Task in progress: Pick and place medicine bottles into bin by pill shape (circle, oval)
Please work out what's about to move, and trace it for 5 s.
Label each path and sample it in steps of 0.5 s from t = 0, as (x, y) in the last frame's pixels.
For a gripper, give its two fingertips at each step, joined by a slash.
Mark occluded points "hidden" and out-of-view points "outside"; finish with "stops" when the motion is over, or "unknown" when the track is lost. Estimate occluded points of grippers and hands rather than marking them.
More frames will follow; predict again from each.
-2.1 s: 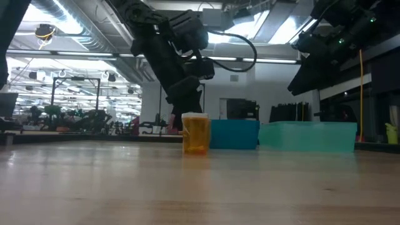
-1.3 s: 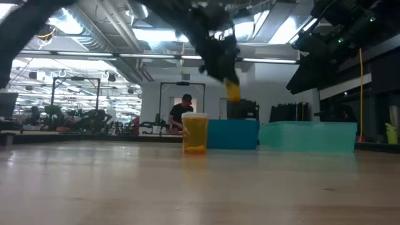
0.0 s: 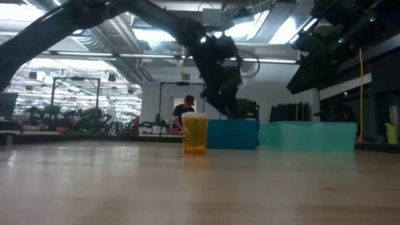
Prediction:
amber pill bottle with white cap: (195, 134) (195, 134) (195, 134) (197, 134) (200, 134) (214, 114) (234, 98) (233, 121) hidden hidden hidden
robot's left gripper: (227, 115)/(236, 114) (187, 70)/(187, 66) (166, 104)/(162, 100) (176, 130)/(172, 127) (202, 133)/(201, 135) (226, 99)/(228, 98) (233, 101)/(238, 101) (230, 126)/(235, 127) (227, 124)/(234, 125) (218, 72)/(224, 67) (163, 26)/(166, 24)

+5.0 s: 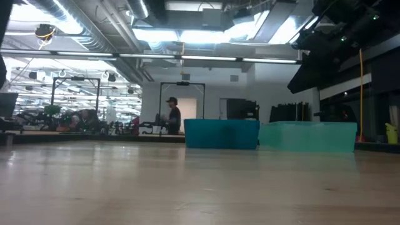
robot's left gripper: (163, 26)/(166, 24) (121, 50)/(125, 44) (117, 84)/(122, 78) (117, 92)/(119, 87) (113, 93)/(114, 88) (114, 83)/(114, 77) stops
robot's right gripper: (292, 91)/(295, 95) (291, 90)/(295, 95) (291, 90)/(295, 95) (286, 83)/(289, 88) (286, 84)/(289, 88) (286, 83)/(289, 87) (301, 65)/(304, 71) (309, 73)/(311, 78) (312, 76)/(311, 80) stops

